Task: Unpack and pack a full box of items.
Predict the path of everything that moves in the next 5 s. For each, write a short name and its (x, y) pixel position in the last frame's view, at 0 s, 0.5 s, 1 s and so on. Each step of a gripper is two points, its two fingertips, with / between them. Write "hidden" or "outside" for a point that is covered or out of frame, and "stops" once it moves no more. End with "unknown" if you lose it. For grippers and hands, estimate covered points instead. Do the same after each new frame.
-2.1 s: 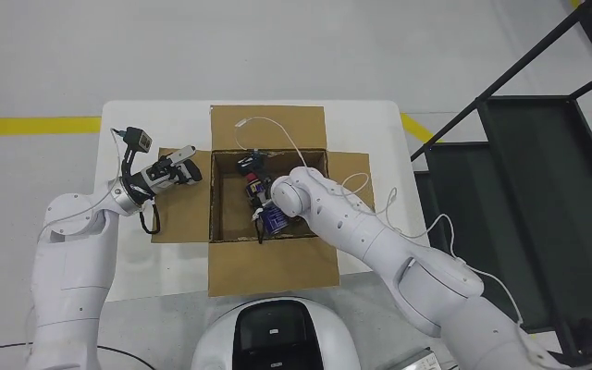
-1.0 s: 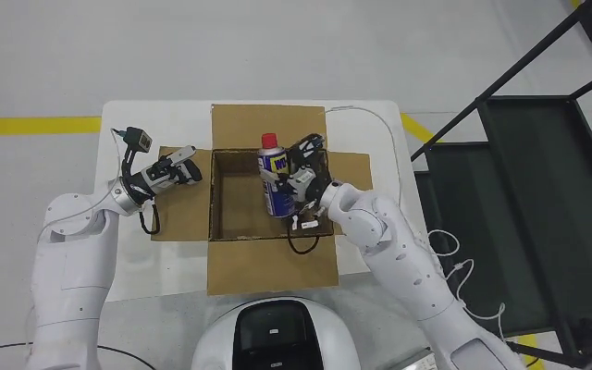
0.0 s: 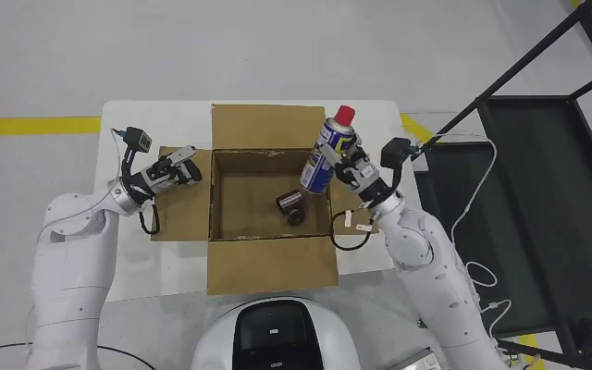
blue spray can with red cap: (327, 152) (408, 153) (412, 158) (422, 170) (405, 175) (399, 177) (399, 184) (399, 187) stops
robot's right gripper: (319, 147)/(335, 136) (399, 150)/(422, 145) (399, 150)/(422, 145) (413, 164)/(436, 162) (392, 167)/(414, 165) (389, 168)/(410, 166) (380, 182)/(420, 180) (393, 181)/(443, 179) (378, 183)/(436, 160) (310, 225)/(347, 172) (299, 230)/(328, 174)

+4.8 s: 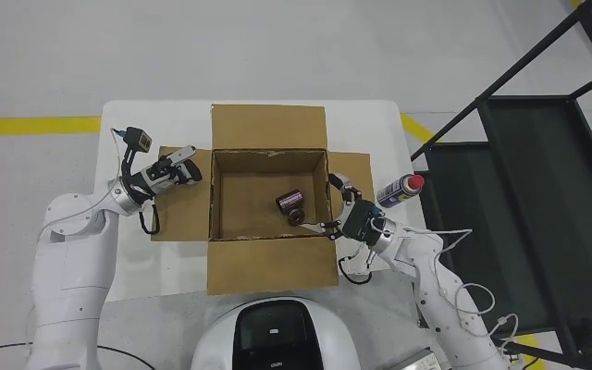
robot's right gripper: (299, 230)/(328, 173) (292, 230)/(321, 173) (258, 227)/(278, 175) (258, 227)/(278, 175) (258, 227)/(278, 175) (259, 233)/(273, 179) (276, 223)/(282, 174) (276, 223)/(284, 176) (283, 218)/(289, 173) stops

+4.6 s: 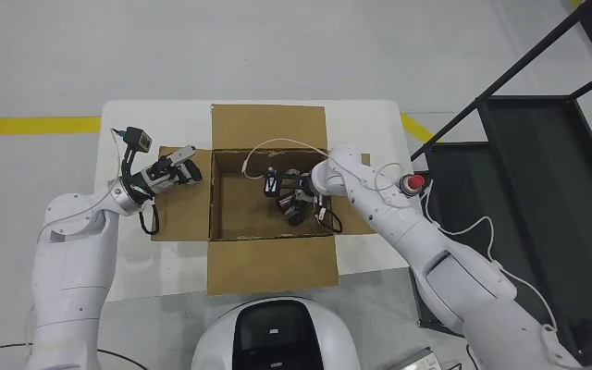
dark cylinder with label: (290, 201) (290, 200) (290, 199) (286, 197) (279, 192) (271, 187) (268, 185) (268, 185) (320, 174) (363, 189) (383, 192)
robot's right gripper: (287, 218)/(292, 176) (287, 218)/(291, 177) (288, 213)/(289, 185) (281, 201)/(282, 184) (263, 206)/(262, 187) (264, 203)/(264, 182) (264, 203)/(264, 182) (264, 203)/(264, 182) (310, 192)/(316, 170) (348, 204)/(357, 183) (360, 201)/(370, 181)

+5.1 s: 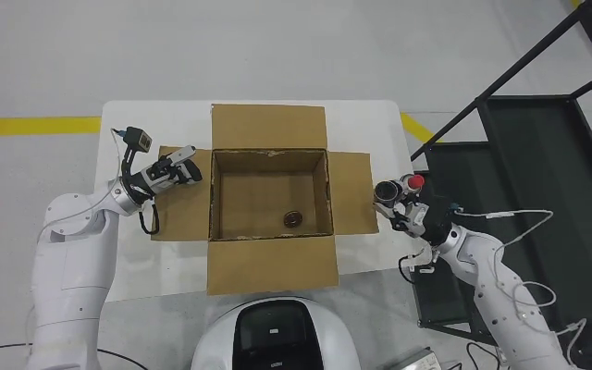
dark cylinder with label: (388, 192) (399, 206) (408, 218) (401, 223) (399, 223) (396, 222) (393, 222) (392, 226) (393, 230) (392, 224) (391, 222)
robot's right gripper: (371, 205)/(382, 187) (394, 226)/(405, 209) (392, 226)/(404, 212) (387, 229)/(400, 218) (385, 228)/(398, 217) (381, 223)/(395, 215) (378, 220)/(392, 213) (373, 232)/(404, 217) (372, 238)/(406, 221) (371, 218)/(406, 204) (388, 237)/(422, 216)

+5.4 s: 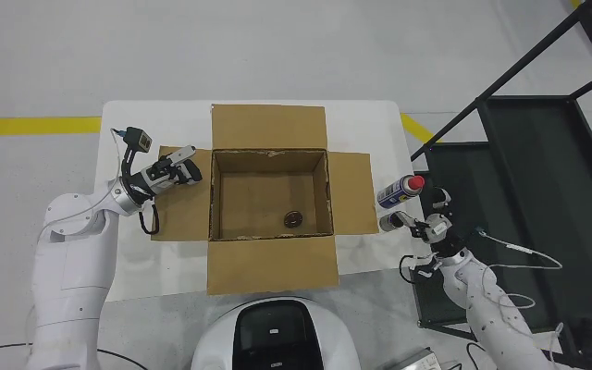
robot's right gripper: (394, 215)/(432, 186) (343, 205)/(379, 160) (334, 201)/(370, 156) (307, 207)/(331, 153) (286, 216)/(299, 161) (286, 216)/(299, 161) (286, 216)/(299, 161) (287, 229)/(294, 176) (285, 227)/(292, 178) (290, 225)/(300, 180) (289, 232)/(298, 188)

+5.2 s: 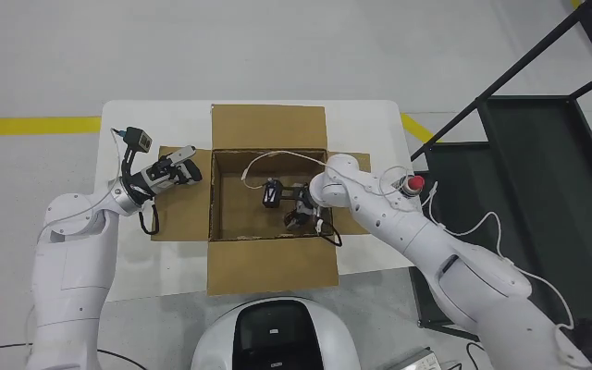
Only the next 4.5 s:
small dark round part: (293, 219) (291, 216) (288, 216) (288, 216) (288, 216) (289, 215) (287, 207) (276, 198) (269, 195) (268, 194)
robot's right gripper: (290, 232)/(297, 190) (291, 220)/(292, 208) (282, 208)/(282, 207) (287, 222)/(290, 203) (285, 230)/(291, 197) (286, 225)/(290, 206) (286, 209)/(286, 206) (275, 200)/(275, 197) (269, 196)/(270, 192) (269, 196)/(270, 192)

